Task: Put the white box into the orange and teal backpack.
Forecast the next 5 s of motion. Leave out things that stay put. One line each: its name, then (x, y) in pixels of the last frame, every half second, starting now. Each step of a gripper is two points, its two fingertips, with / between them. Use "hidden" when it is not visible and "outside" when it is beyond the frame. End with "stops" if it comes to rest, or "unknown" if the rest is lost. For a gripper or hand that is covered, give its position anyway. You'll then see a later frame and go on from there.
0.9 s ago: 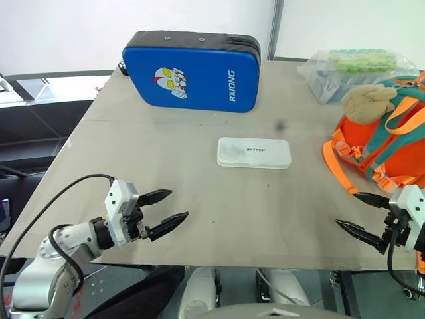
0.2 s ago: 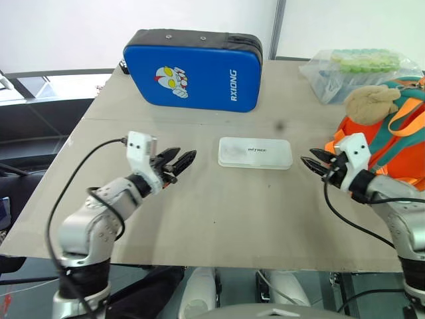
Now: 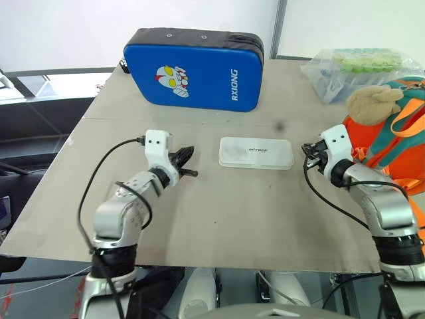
white plastic box: (254, 153) (253, 156) (246, 168) (246, 172) (247, 175) (242, 179) (244, 179) (250, 167) (259, 152) (250, 136) (202, 95)
orange and teal backpack: (392, 135) (392, 135) (392, 135) (392, 135) (392, 135) (392, 135) (392, 135) (392, 135) (392, 135) (388, 130) (336, 91)
beige plush keychain: (371, 104) (371, 104) (371, 104) (371, 104) (371, 104) (371, 104) (371, 104) (371, 104) (371, 104) (362, 81) (304, 30)
left gripper: (194, 147)/(188, 148) (207, 157)/(202, 157) (209, 173)/(205, 172) (212, 172)/(207, 173) (214, 172)/(209, 174) (221, 177)/(216, 179) (222, 175)/(218, 178) (229, 163)/(225, 165) (238, 149)/(234, 151) (231, 135)/(227, 137) (186, 99)/(182, 101)
right gripper: (301, 147)/(305, 145) (289, 159)/(292, 156) (285, 175)/(287, 172) (286, 169)/(289, 167) (288, 163)/(290, 161) (278, 165)/(281, 163) (280, 165)/(285, 159) (330, 172)/(351, 162) (367, 151)/(398, 143) (364, 108)/(378, 107) (315, 59)/(331, 57)

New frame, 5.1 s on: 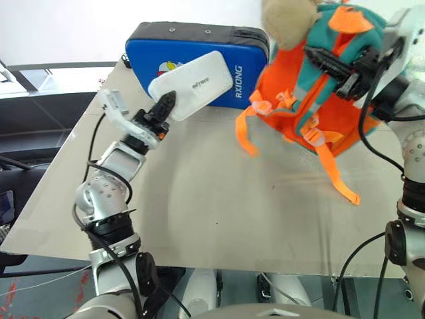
white plastic box: (191, 86) (173, 106) (198, 119) (242, 124) hidden hidden hidden hidden hidden hidden hidden
orange and teal backpack: (323, 81) (298, 119) (301, 134) (306, 139) (291, 138) (285, 130) (283, 128) (276, 122) (262, 108) (279, 91) (284, 103)
beige plush keychain: (290, 18) (255, 103) (257, 132) (258, 147) (255, 156) (252, 139) (251, 133) (213, 110) (193, 154) (206, 135) (219, 138)
left gripper: (175, 91)/(171, 93) (153, 114)/(146, 114) (172, 128)/(162, 121) (218, 128)/(208, 114) (259, 127)/(253, 116) (219, 117)/(213, 105) (255, 130)/(249, 127) (221, 108)/(216, 108) (198, 153)/(194, 154) (211, 133)/(207, 134) (219, 153)/(202, 148)
right gripper: (303, 49)/(320, 47) (278, 125)/(290, 120) (281, 154)/(292, 147) (281, 168)/(293, 160) (276, 164)/(287, 158) (272, 148)/(283, 142) (269, 145)/(281, 139) (271, 123)/(281, 120) (282, 85)/(289, 82) (303, 58)/(310, 56) (306, 94)/(322, 80)

